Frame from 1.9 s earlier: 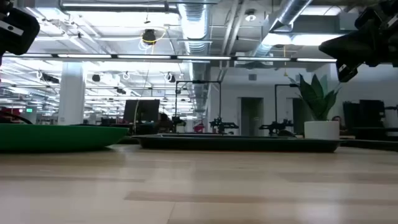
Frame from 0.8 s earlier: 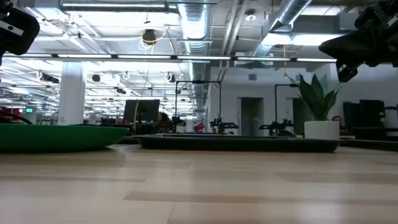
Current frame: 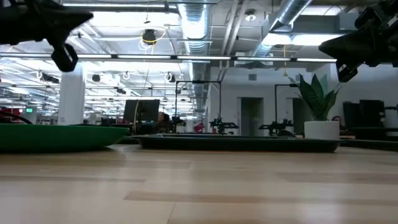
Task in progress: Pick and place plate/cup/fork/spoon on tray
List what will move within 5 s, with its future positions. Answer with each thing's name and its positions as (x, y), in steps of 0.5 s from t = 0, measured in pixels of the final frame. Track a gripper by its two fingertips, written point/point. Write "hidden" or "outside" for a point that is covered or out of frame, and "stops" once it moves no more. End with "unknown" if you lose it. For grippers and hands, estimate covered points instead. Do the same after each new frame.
robot's left gripper: (94, 19)/(94, 19) (101, 42)/(101, 42) (102, 48)/(102, 48) (97, 6)/outside (114, 30)/(122, 20) (66, 106)/(79, 105) (67, 134)/(89, 134) (64, 142)/(80, 141) (71, 142)/(71, 142) (123, 101)/(123, 101) (182, 73)/(182, 73)
robot's right gripper: (320, 50)/(318, 53) (320, 38)/(317, 42) (318, 36)/(316, 41) (317, 27)/(315, 31) (316, 27)/(315, 32) (316, 31)/(314, 36) (316, 31)/(314, 36) (316, 31)/(314, 36) (315, 32)/(314, 37) stops

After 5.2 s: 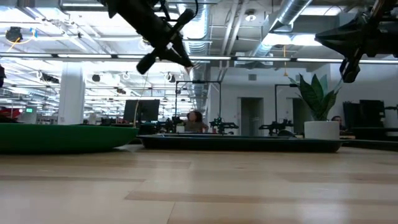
fork with orange handle: (192, 68) (209, 96) (213, 131) (237, 107) (274, 113) (272, 131) (273, 132) (271, 135) (268, 139) stops
robot's left gripper: (192, 68)/(192, 68) (212, 105)/(212, 105) (213, 134)/(213, 134) (236, 105)/(236, 105) (273, 113)/(273, 113) (272, 133)/(272, 133) (272, 134)/(272, 134) (272, 135)/(273, 135) (268, 139)/(274, 134) (233, 58)/(238, 52) outside
robot's right gripper: (315, 36)/(314, 41) (315, 39)/(313, 43) (315, 38)/(313, 43) (315, 38)/(313, 42) (315, 38)/(313, 43) (315, 38)/(313, 42) (315, 38)/(313, 42) (315, 38)/(313, 42) (315, 38)/(313, 42) (315, 39)/(313, 44) (314, 47)/(313, 52)

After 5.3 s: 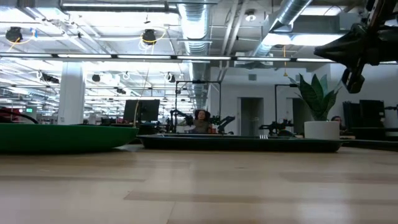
spoon with orange handle: hidden hidden hidden hidden hidden hidden (53, 53) (203, 32) (253, 5) (270, 1) (293, 5)
robot's left gripper: outside outside outside outside outside outside outside (214, 44)/(214, 44) outside outside outside
robot's right gripper: (314, 49)/(313, 54) (315, 56)/(314, 61) (315, 57)/(314, 61) (315, 57)/(314, 62) (315, 57)/(314, 62) (315, 57)/(314, 62) (315, 57)/(314, 61) (315, 37)/(314, 42) (316, 24)/(313, 37) (314, 20)/(309, 37) (311, 22)/(306, 39)

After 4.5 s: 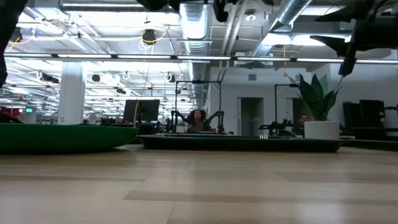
spoon with orange handle: (268, 1) (292, 4) (302, 15) (309, 23) (307, 25) (304, 25) (314, 18) (322, 34) (301, 59) (311, 96) (303, 123)
robot's left gripper: outside outside (307, 4)/(307, 4) (305, 7)/(305, 7) (305, 6)/(305, 6) (306, 20)/(307, 15) (294, 52)/(294, 34) (250, 54)/(251, 37) (229, 28)/(230, 12) (226, 24)/(227, 8) (225, 26)/(225, 10)
robot's right gripper: (314, 20)/(309, 38) (311, 23)/(306, 39) (311, 22)/(306, 37) (310, 23)/(307, 33) (309, 24)/(308, 29) (309, 27)/(309, 27) (313, 20)/(313, 20) (330, 32)/(330, 32) (319, 45)/(319, 45) (310, 74)/(310, 74) (294, 108)/(294, 108)

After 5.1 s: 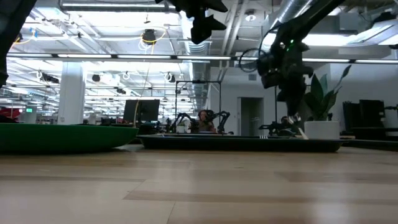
green plate: (56, 139) (56, 139) (56, 139) (56, 139) (56, 139) (56, 138) (56, 137) (55, 139) (71, 138) (66, 131) (162, 79)
black tray: (241, 143) (241, 143) (241, 143) (241, 143) (241, 143) (241, 143) (241, 143) (241, 143) (254, 144) stops
fork with orange handle: (268, 139) (268, 139) (268, 139) (268, 139) (268, 139) (268, 139) (268, 139) (268, 139) (279, 139) stops
spoon with orange handle: (300, 129) (290, 139) (288, 139) (288, 139) (288, 139) (288, 139) (288, 139) (288, 139) (296, 139) stops
robot's left gripper: (225, 27)/(225, 12) (224, 31)/(226, 17) (224, 32)/(226, 18) (201, 45)/(203, 34) (144, 77)/(147, 72) (91, 124)/(95, 123) (99, 125)/(102, 124) (90, 134)/(92, 134) (86, 137)/(86, 137) (50, 120)/(50, 120) (116, 82)/(116, 82)
robot's right gripper: (292, 114)/(292, 114) (287, 133)/(286, 134) (283, 135)/(283, 136) (280, 122)/(280, 124) (269, 51)/(270, 59) (290, 1)/(288, 12) outside/(293, 10) (295, 6)/(294, 17) stops

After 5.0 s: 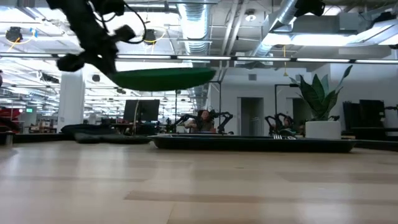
green plate: (162, 79) (196, 113) (205, 127) (207, 128) (208, 128) (209, 131) stops
robot's left gripper: (116, 82)/(116, 82) (153, 116)/(153, 116) (158, 129)/(158, 129) (159, 129)/(160, 128) (163, 127)/(164, 126) (160, 128)/(166, 125) (161, 126)/(170, 120) (175, 73)/(182, 63) (187, 59)/(192, 49) stops
robot's right gripper: (295, 6)/(294, 16) (295, 7)/(295, 16) (295, 7)/(295, 16) (295, 7)/(295, 16) (295, 7)/(295, 16) (295, 7)/(295, 16) (295, 7)/(295, 16) (315, 6)/(316, 18) (391, 11)/(394, 28) outside outside

